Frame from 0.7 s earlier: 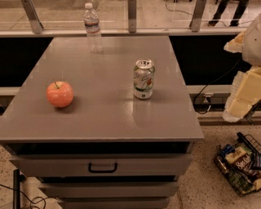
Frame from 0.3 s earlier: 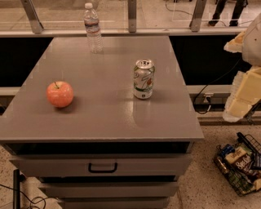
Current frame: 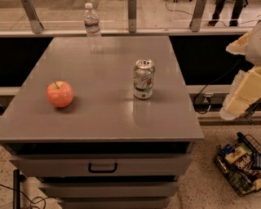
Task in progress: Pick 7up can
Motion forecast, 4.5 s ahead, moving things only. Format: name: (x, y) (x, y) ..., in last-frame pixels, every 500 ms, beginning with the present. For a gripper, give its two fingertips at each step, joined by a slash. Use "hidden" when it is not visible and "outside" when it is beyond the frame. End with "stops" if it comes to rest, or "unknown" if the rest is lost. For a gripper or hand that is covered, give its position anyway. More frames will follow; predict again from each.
7up can: (144, 79) (144, 79) (144, 79) (144, 79) (144, 79) (144, 79) (144, 79) (144, 75) (144, 71) (145, 63)
robot gripper: (224, 116)/(227, 49) (207, 110)/(222, 58) (185, 99)/(206, 58) (172, 95)/(192, 54) (160, 95)/(181, 55) (150, 96)/(170, 58) (139, 97)/(159, 60) (137, 87)/(153, 61) (135, 77)/(147, 62) (136, 69)/(148, 55)

